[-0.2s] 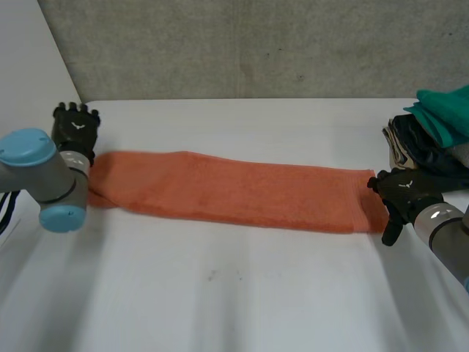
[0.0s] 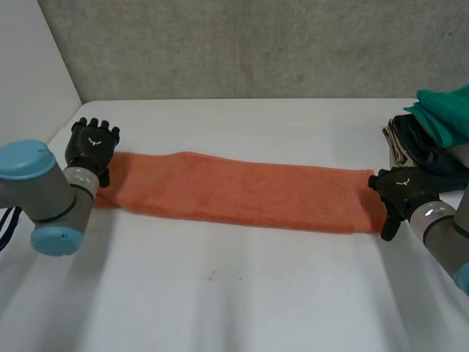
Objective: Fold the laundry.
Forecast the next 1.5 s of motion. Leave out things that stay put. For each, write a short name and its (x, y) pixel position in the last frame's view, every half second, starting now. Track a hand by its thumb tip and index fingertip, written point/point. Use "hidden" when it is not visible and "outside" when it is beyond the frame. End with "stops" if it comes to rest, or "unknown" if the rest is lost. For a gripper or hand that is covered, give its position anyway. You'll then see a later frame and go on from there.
orange towel: (236, 193) (237, 194) (292, 203) (245, 191)
left robot hand: (105, 184)/(116, 129) (96, 196)/(108, 138) (90, 188)/(100, 125) (73, 174)/(80, 104)
right robot hand: (385, 238)/(371, 183) (372, 237)/(358, 197) outside (253, 150)/(227, 123)

